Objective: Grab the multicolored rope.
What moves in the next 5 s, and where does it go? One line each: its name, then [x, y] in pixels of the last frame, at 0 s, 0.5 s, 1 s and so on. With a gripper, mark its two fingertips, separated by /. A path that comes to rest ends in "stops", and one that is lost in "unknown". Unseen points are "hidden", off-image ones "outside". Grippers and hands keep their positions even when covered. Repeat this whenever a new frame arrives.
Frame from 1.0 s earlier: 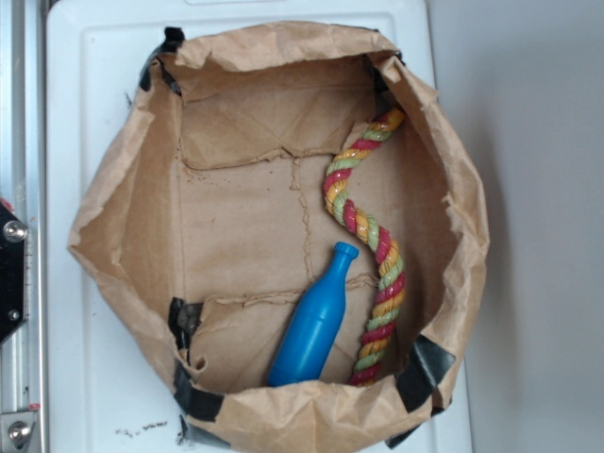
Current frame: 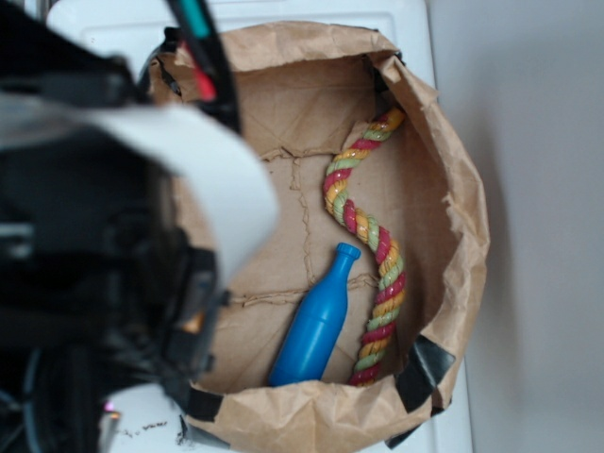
blue plastic bottle: [313, 325] [313, 325] [313, 325] [313, 325] [313, 325] [313, 325] [313, 325] [314, 325] [315, 327] [311, 330] [297, 335]
black robot gripper: [179, 349]/[175, 222] [222, 306]/[256, 198] [264, 263]/[337, 175] [280, 245]/[369, 165] [274, 241]/[353, 166] [281, 242]/[358, 170] [289, 243]/[362, 174] [299, 246]/[371, 181] [323, 257]/[394, 198] [329, 260]/[391, 210] [336, 245]/[371, 217]

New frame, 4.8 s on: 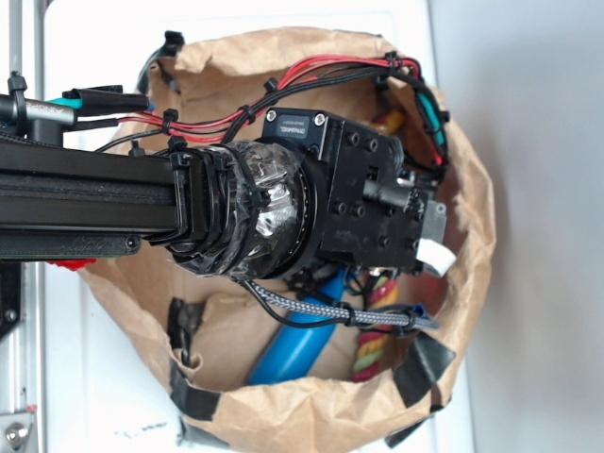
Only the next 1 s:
multicolored rope: [370, 241] [357, 226] [345, 212]
black robot gripper: [338, 253]/[374, 223] [333, 233]/[366, 208] [328, 214]/[358, 193]

